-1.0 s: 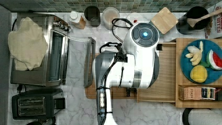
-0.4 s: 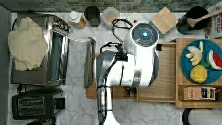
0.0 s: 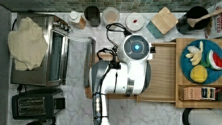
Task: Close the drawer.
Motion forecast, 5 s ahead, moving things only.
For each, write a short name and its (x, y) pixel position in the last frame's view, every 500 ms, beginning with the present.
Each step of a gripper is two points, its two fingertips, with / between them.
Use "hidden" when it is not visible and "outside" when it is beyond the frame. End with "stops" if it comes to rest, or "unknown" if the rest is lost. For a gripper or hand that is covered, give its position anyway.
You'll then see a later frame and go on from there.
wooden drawer with black handle: (159, 72) (159, 72) (159, 72) (159, 72) (159, 72) (164, 72) (171, 72) (189, 72) (192, 73) stops
gripper: (124, 59)/(122, 57) (118, 67)/(115, 66) (117, 67)/(114, 66) (125, 69)/(122, 69) (128, 69)/(125, 69) (130, 68)/(127, 68) (140, 69)/(137, 70) (165, 70)/(162, 70) (167, 70)/(164, 70) stops

